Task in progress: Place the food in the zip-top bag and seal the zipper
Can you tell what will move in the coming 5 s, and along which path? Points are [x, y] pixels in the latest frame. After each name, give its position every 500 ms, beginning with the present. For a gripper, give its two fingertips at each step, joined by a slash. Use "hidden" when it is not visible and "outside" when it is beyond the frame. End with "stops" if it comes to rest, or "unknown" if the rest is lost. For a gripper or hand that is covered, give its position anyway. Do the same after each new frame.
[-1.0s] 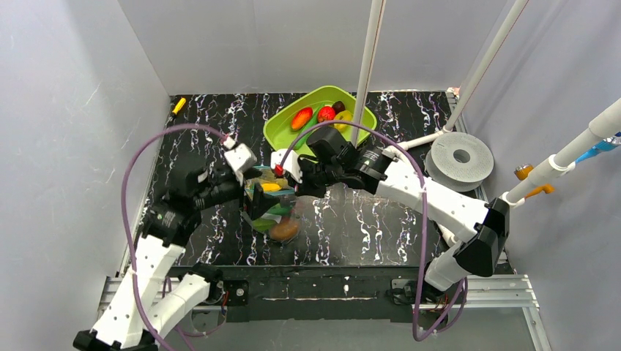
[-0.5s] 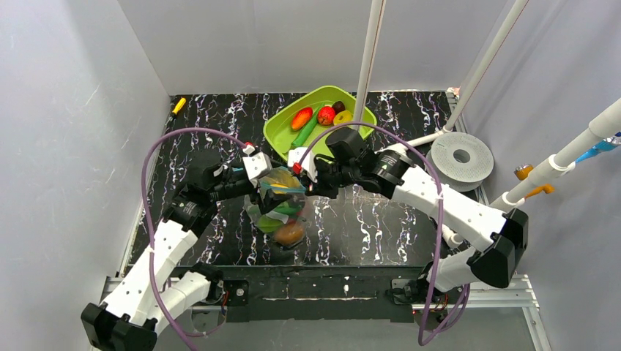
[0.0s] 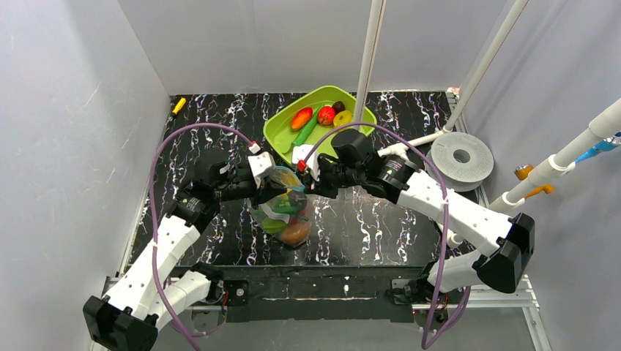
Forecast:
clear zip-top bag of toy food: [283, 207] [281, 204] [275, 202] [274, 202] [274, 202] [274, 203] [274, 203] [274, 203] [273, 205] [270, 210] [269, 212]
robot's left gripper: [287, 188]/[287, 188] [281, 188]/[281, 188] [279, 189]/[279, 189] [278, 192]/[278, 192] [278, 193]/[278, 193] [278, 193]/[278, 193] [277, 195]/[277, 195] [277, 195]/[277, 195] [275, 177]/[282, 191] [293, 170]/[297, 182] [298, 173]/[300, 180]
robot's right gripper: [303, 191]/[304, 188] [308, 199]/[317, 177] [301, 189]/[307, 173] [297, 188]/[301, 173] [292, 186]/[292, 181] [293, 188]/[293, 180] [295, 187]/[295, 182] stops

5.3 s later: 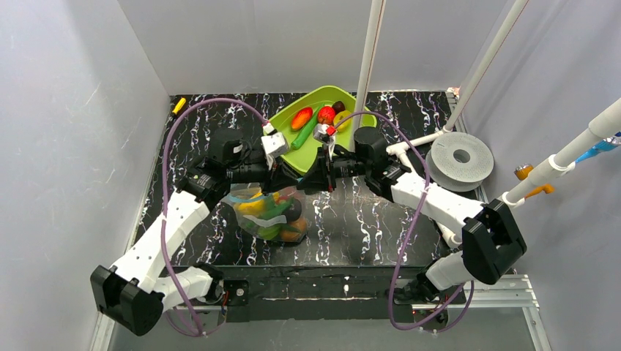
clear zip-top bag of toy food: [269, 213] [274, 216] [284, 215] [299, 209] [303, 206] [301, 204] [300, 201] [312, 199] [334, 201] [350, 207] [358, 210]
robot's left gripper: [296, 179]/[297, 180] [281, 186]/[281, 187] [270, 195]/[271, 196] [265, 199]/[265, 200] [260, 199]/[260, 200] [238, 180]/[256, 198] [196, 161]/[226, 172] [200, 160]/[229, 170] [207, 159]/[236, 170] [206, 156]/[237, 166] [195, 144]/[231, 154]
robot's right gripper: [297, 185]/[297, 185] [301, 185]/[301, 185] [322, 177]/[322, 177] [342, 169]/[342, 169] [341, 171]/[341, 171] [338, 173]/[338, 173] [339, 174]/[339, 174] [354, 185]/[354, 185] [390, 217]/[390, 217] [397, 225]/[407, 231] [380, 190]/[407, 191]

